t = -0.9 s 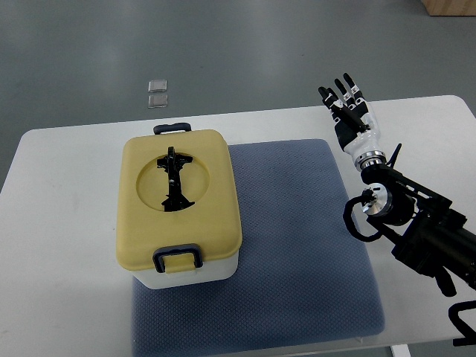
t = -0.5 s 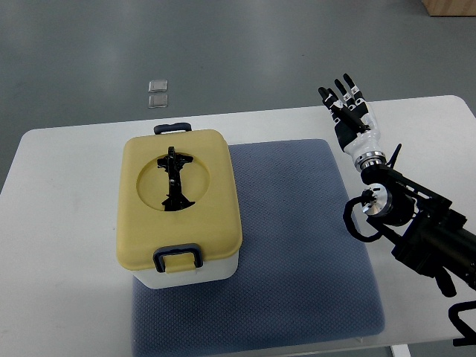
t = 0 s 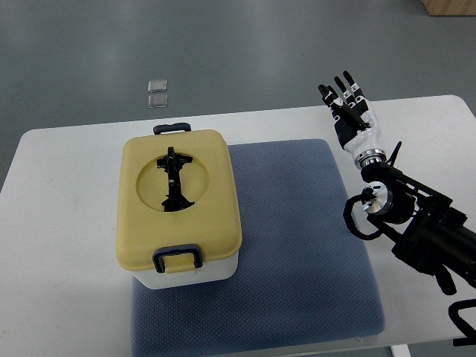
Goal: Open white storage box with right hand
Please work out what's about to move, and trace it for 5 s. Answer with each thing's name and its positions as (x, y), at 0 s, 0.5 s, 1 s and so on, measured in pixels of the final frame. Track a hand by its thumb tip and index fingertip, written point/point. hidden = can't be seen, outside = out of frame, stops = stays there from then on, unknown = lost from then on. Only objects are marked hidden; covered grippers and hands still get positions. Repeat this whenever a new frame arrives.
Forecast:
yellow lid with black handle: (178, 197) (178, 197) (178, 197) (178, 197) (178, 197) (178, 197) (179, 197) (177, 192) (184, 169) (260, 136) (307, 135)
white and black robot hand: (321, 88)/(346, 73) (317, 79)/(342, 57) (293, 58)/(304, 6) (247, 90)/(214, 33) (226, 133)/(182, 98) (204, 176)/(149, 164) (193, 184)/(154, 184) (186, 175)/(162, 184) (190, 150)/(165, 156) (271, 118)/(250, 118) (320, 120)/(302, 116)

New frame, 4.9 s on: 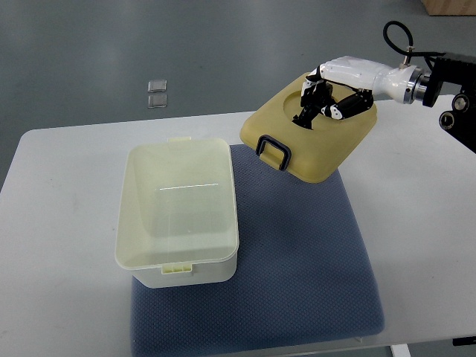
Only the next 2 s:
yellow lid with black handle: (309, 126) (295, 173) (296, 183) stops
white and black robot hand: (323, 111)/(304, 106) (310, 158)/(293, 153) (298, 182)/(268, 128) (293, 145)/(286, 83) (325, 102)/(345, 70)

